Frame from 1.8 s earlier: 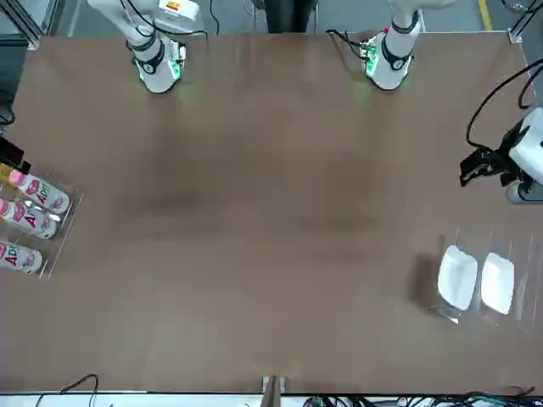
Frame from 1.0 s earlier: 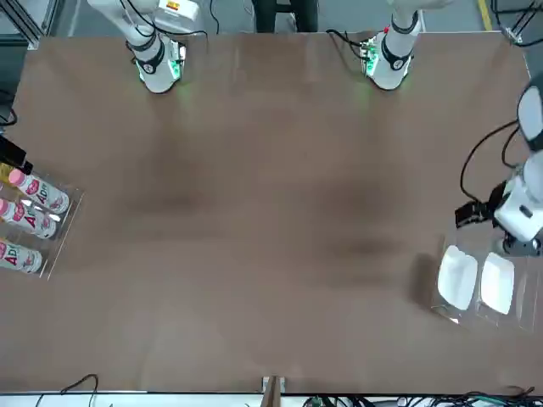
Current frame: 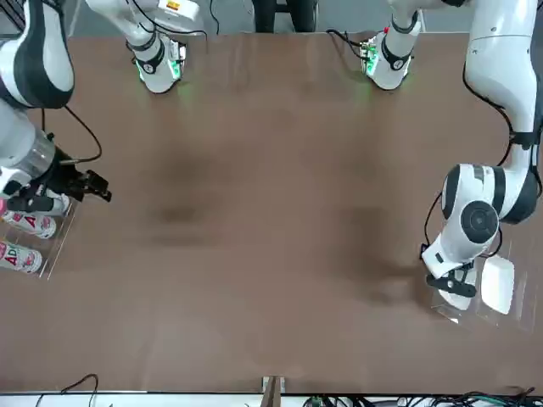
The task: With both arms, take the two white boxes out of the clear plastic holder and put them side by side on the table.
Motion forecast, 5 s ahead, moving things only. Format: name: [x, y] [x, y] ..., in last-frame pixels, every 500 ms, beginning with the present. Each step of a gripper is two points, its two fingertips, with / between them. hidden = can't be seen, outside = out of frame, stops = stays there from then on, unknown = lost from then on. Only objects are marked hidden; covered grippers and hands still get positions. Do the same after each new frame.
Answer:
larger white box: [457, 277] [458, 277] [446, 271] [384, 242] [321, 213] [278, 200] [263, 199] [258, 198] [254, 198] stops
left gripper: [109, 202]/[111, 195] [135, 205]/[138, 198] [161, 207]/[163, 201] [183, 206]/[186, 200] [206, 205]/[208, 199] [215, 204]/[217, 198] [220, 203]/[223, 195] [229, 200]/[233, 190] [238, 198]/[242, 185] [245, 195]/[249, 182] [246, 195]/[250, 182]
right gripper: [443, 276]/[454, 271] [446, 274]/[457, 271] [436, 266]/[448, 265] [375, 234]/[386, 231] [314, 201]/[324, 197] [273, 187]/[282, 182] [290, 198]/[297, 191] [336, 218]/[340, 208] [383, 237]/[383, 225] [445, 256]/[452, 249] [483, 269]/[497, 266]

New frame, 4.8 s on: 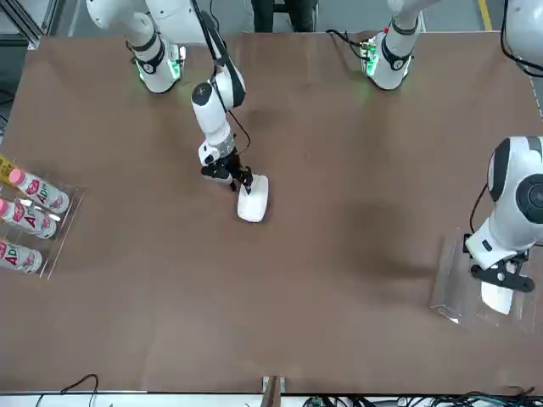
larger white box: [253, 198] [250, 202] [247, 207] [238, 217] [224, 230] [211, 243] [194, 260] [184, 273] [187, 276] [192, 274] [195, 273]
smaller white box: [497, 283] [493, 282] [489, 281] [458, 266] [384, 232] [323, 208] [285, 201] [257, 201] [249, 208] stops
left gripper: [249, 193]/[252, 181] [243, 198]/[247, 185] [238, 202]/[242, 190] [228, 210]/[232, 199] [214, 221]/[219, 213] [202, 232]/[208, 227] [186, 247]/[194, 244] [177, 259]/[187, 256] [181, 262]/[191, 259] [187, 260]/[196, 258] [189, 259]/[200, 258]
right gripper: [484, 268]/[497, 265] [482, 271]/[496, 268] [481, 274]/[494, 271] [452, 264]/[464, 260] [379, 228]/[390, 224] [318, 200]/[329, 194] [281, 192]/[291, 186] [255, 191]/[266, 185] [254, 208]/[260, 200] [297, 233]/[294, 221] [364, 242]/[359, 231]

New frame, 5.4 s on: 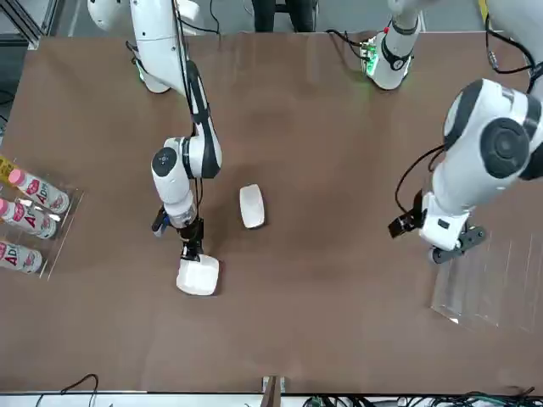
smaller white box: [251, 206] [251, 206] [251, 206] [251, 206] [251, 206] [251, 206] [251, 206] [251, 206] [249, 214] [232, 227] [196, 245]
left gripper: [190, 260]/[200, 260] [194, 260]/[204, 259] [210, 248]/[218, 243] [224, 237]/[227, 228] [242, 225]/[244, 210] [245, 213]/[249, 201] [250, 208]/[254, 197] [246, 208]/[252, 196] [242, 212]/[248, 202] [222, 223]/[228, 216] [185, 239]/[193, 234]
right gripper: [393, 237]/[389, 227] [440, 214]/[437, 204] [456, 176]/[453, 166] [461, 169]/[459, 160] [470, 169]/[467, 159] [464, 173]/[462, 164] [462, 179]/[459, 170] [466, 180]/[463, 170] stops

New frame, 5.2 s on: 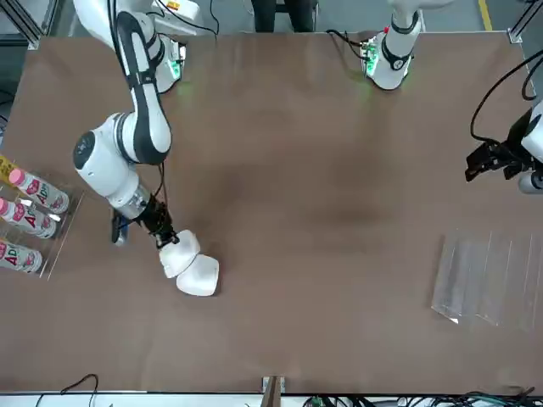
smaller white box: [179, 254] [145, 259] [151, 260] [156, 261] [161, 261] stops
left gripper: [169, 246]/[177, 241] [137, 249]/[147, 247] [143, 250]/[153, 247] [150, 250]/[159, 248] [155, 250]/[164, 249] [154, 252]/[163, 252] [149, 255]/[160, 255] [147, 250]/[160, 250] [137, 253]/[150, 248] [136, 251]/[145, 244] [139, 246]/[143, 239]

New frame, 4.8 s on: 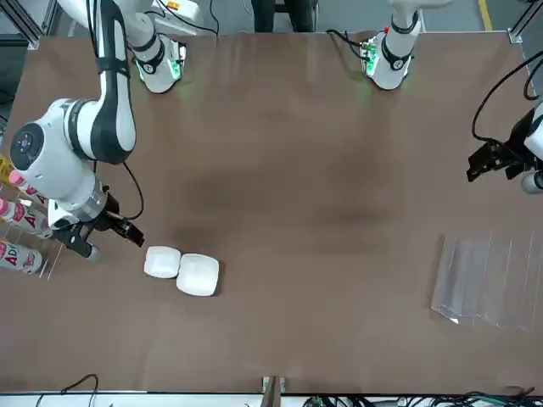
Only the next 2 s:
left gripper: [140, 247]/[144, 239] [138, 246]/[142, 238] [129, 248]/[133, 240] [115, 246]/[118, 238] [83, 232]/[87, 223]

